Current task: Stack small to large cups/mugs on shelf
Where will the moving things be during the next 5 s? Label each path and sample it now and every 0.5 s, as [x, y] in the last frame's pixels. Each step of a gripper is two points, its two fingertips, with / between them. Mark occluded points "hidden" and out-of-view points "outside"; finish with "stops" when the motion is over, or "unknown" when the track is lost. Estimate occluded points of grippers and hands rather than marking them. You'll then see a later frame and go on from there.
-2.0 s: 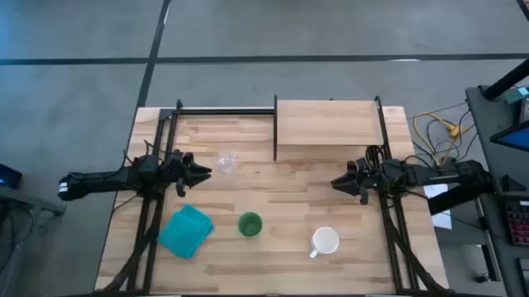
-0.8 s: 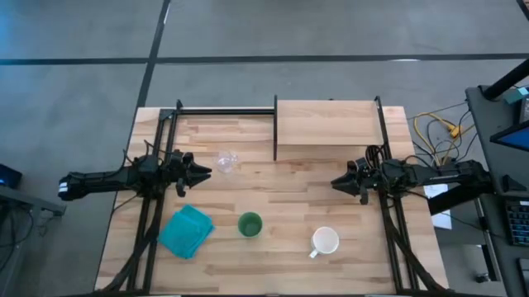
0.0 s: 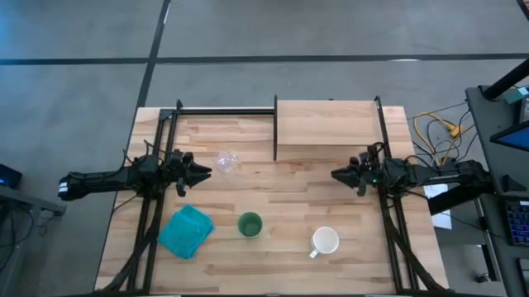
green plastic cup: [250, 225] [250, 225] [250, 225] [250, 225] [250, 225] [250, 225] [250, 225] [252, 224] [253, 223] [289, 176] [323, 117]
robot's left gripper: [213, 173]/[213, 177] [213, 165]/[213, 167] [213, 164]/[213, 168] [209, 147]/[210, 154] [217, 134]/[219, 141] [217, 131]/[218, 138] stops
robot's right gripper: [331, 174]/[331, 172] [333, 167]/[332, 165] [342, 159]/[340, 155] [324, 156]/[325, 151] [297, 155]/[297, 149] [269, 180]/[268, 173] [253, 200]/[254, 193] [249, 216]/[250, 210] [252, 207]/[253, 204] [292, 163]/[292, 163] [336, 111]/[336, 111]

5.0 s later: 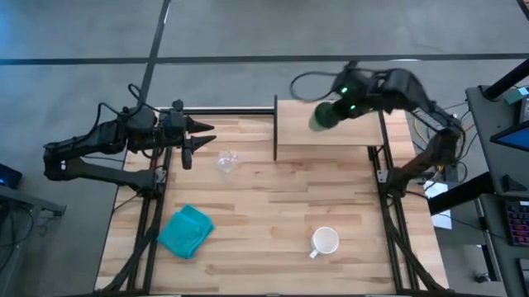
green plastic cup: [323, 117] [341, 117] [358, 116] [365, 117] stops
robot's left gripper: [215, 128]/[216, 136] [222, 130]/[224, 137] [226, 125]/[229, 132] [225, 123]/[228, 130] [226, 121]/[229, 128] [227, 121]/[230, 128] [241, 145]/[243, 151] [266, 173]/[266, 179] [284, 185]/[284, 193] [284, 176]/[284, 183] [283, 173]/[283, 181]
robot's right gripper: [336, 111]/[336, 111] [366, 113]/[366, 113] [379, 113]/[379, 113] [377, 113]/[379, 113] [377, 111]/[383, 110] [369, 96]/[374, 96] [359, 129]/[360, 127] [345, 173]/[346, 171] [341, 202]/[343, 200] [336, 226]/[338, 223] [330, 228]/[332, 224]

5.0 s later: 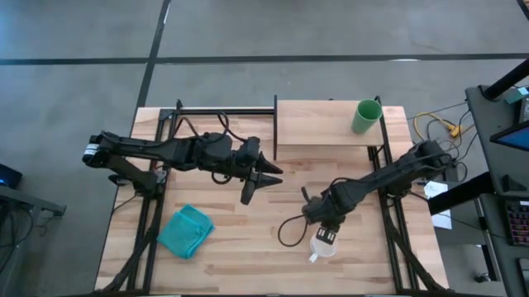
white mug: [323, 245] [323, 246] [323, 247] [321, 243] [319, 239] [334, 201] [316, 154] [319, 129] [325, 120] [332, 121] [333, 121]
robot's left gripper: [283, 173]/[283, 181] [283, 173]/[283, 181] [283, 173]/[283, 181] [283, 173]/[283, 181] [282, 173]/[282, 181] [281, 169]/[281, 177] [282, 160]/[282, 167] [279, 161]/[279, 168] [278, 157]/[278, 165] stops
robot's right gripper: [330, 228]/[332, 224] [328, 229]/[330, 225] [325, 233]/[326, 229] [324, 234]/[325, 230] [324, 227]/[324, 227] [339, 191]/[339, 191] [327, 143]/[327, 143] [325, 112]/[325, 112] [334, 115]/[334, 115] [340, 110]/[340, 110] [340, 112]/[341, 110]

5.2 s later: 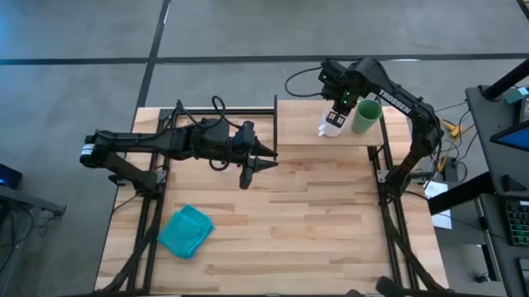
robot's left gripper: [278, 155]/[278, 163] [277, 150]/[278, 158] [267, 150]/[268, 157] [234, 158]/[237, 164] [225, 162]/[231, 164] [226, 162]/[232, 163] [230, 165]/[236, 167] [229, 158]/[235, 161] [229, 161]/[234, 164] [232, 168]/[232, 168] [228, 177]/[228, 177]
robot's right gripper: [340, 112]/[341, 110] [339, 106]/[340, 104] [331, 91]/[332, 90] [332, 139]/[332, 138] [305, 176]/[305, 174] [294, 186]/[294, 184] stops

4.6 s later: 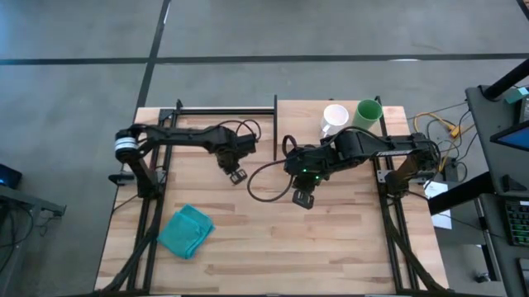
small clear cup: [227, 163] hidden [267, 130] [279, 126] [291, 124] stops
robot's left gripper: [232, 170]/[232, 170] [229, 177]/[229, 177] [251, 153]/[251, 153] [277, 130]/[277, 130] [291, 130]/[291, 130] [290, 128]/[290, 128] [290, 130]/[290, 130] [291, 131]/[291, 131] [292, 126]/[293, 128] [299, 118]/[300, 122] [298, 122]/[300, 125]
robot's right gripper: [294, 186]/[294, 184] [294, 186]/[294, 184] [304, 166]/[304, 164] [336, 126]/[337, 124] [345, 125]/[347, 124] [343, 133]/[344, 131] stops

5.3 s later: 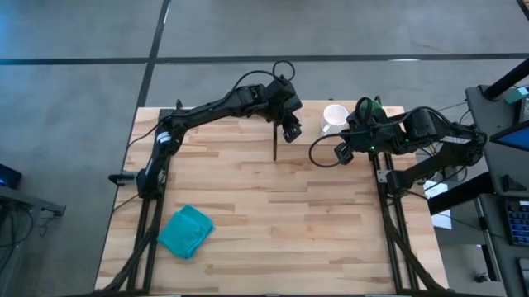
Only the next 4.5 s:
robot's left gripper: [298, 121]/[300, 125] [298, 117]/[299, 120] [303, 116]/[304, 119] [309, 126]/[310, 129] [271, 103]/[272, 108] [196, 95]/[197, 99] [184, 111]/[185, 114] [170, 126]/[169, 130] [183, 139]/[182, 142] [194, 146]/[193, 149]
robot's right gripper: [340, 133]/[341, 132] [340, 133]/[341, 132] [340, 133]/[341, 132] [340, 133]/[342, 132] [352, 128]/[353, 126] [377, 124]/[378, 122] [367, 146]/[368, 144] [369, 161]/[368, 159] [360, 169]/[359, 167] [351, 173]/[350, 172]

